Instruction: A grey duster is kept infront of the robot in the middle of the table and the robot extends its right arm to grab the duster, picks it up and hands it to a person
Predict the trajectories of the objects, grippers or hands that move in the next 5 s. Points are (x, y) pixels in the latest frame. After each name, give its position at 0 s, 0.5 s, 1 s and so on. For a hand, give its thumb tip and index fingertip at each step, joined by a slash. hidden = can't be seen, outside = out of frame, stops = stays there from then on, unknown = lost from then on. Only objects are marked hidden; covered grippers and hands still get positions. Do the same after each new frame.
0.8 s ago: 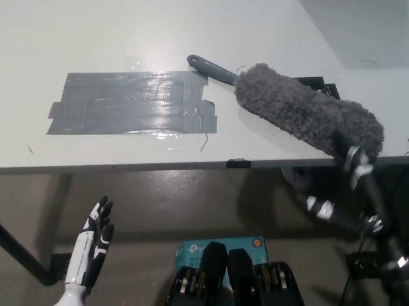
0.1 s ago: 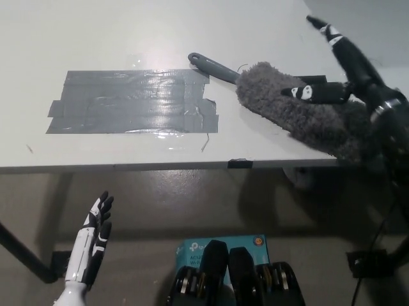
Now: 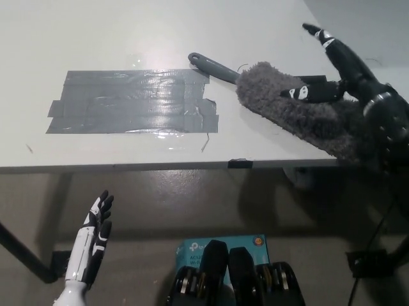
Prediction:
grey duster: (298, 106) (298, 106) (298, 106) (297, 103) (300, 101) (298, 98) (292, 90) (278, 116) (263, 161) (271, 177) (273, 176)
left robot hand: (109, 222)/(106, 191) (120, 222)/(107, 190) (126, 221)/(107, 189) (126, 217)/(107, 185) (127, 214)/(107, 182) (127, 211)/(106, 180) (127, 211)/(106, 180) (127, 213)/(107, 182) stops
right robot hand: (281, 94)/(303, 25) (287, 118)/(302, 67) (290, 133)/(313, 88) (302, 123)/(309, 84) (308, 118)/(312, 82) (302, 117)/(310, 84) (287, 111)/(299, 88) (271, 132)/(277, 120) (256, 170)/(246, 161) (263, 183)/(243, 174) (268, 180)/(242, 170)

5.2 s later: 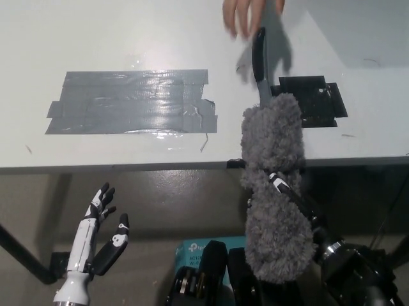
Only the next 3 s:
grey duster: (273, 172) (270, 173) (249, 100) (229, 6) hidden hidden hidden
left robot hand: (125, 214)/(107, 184) (125, 211)/(107, 180) (124, 204)/(106, 172) (125, 205)/(106, 173) (127, 208)/(107, 176) (111, 224)/(109, 194) (117, 232)/(116, 201)
right robot hand: (269, 175)/(242, 163) (266, 173)/(234, 163) (269, 162)/(230, 153) (282, 160)/(248, 154) (299, 170)/(281, 171) (298, 189)/(297, 170) (281, 222)/(296, 170)
human hand: (279, 13)/(253, 34) (273, 91)/(255, 98) (265, 79)/(247, 85) outside outside outside outside

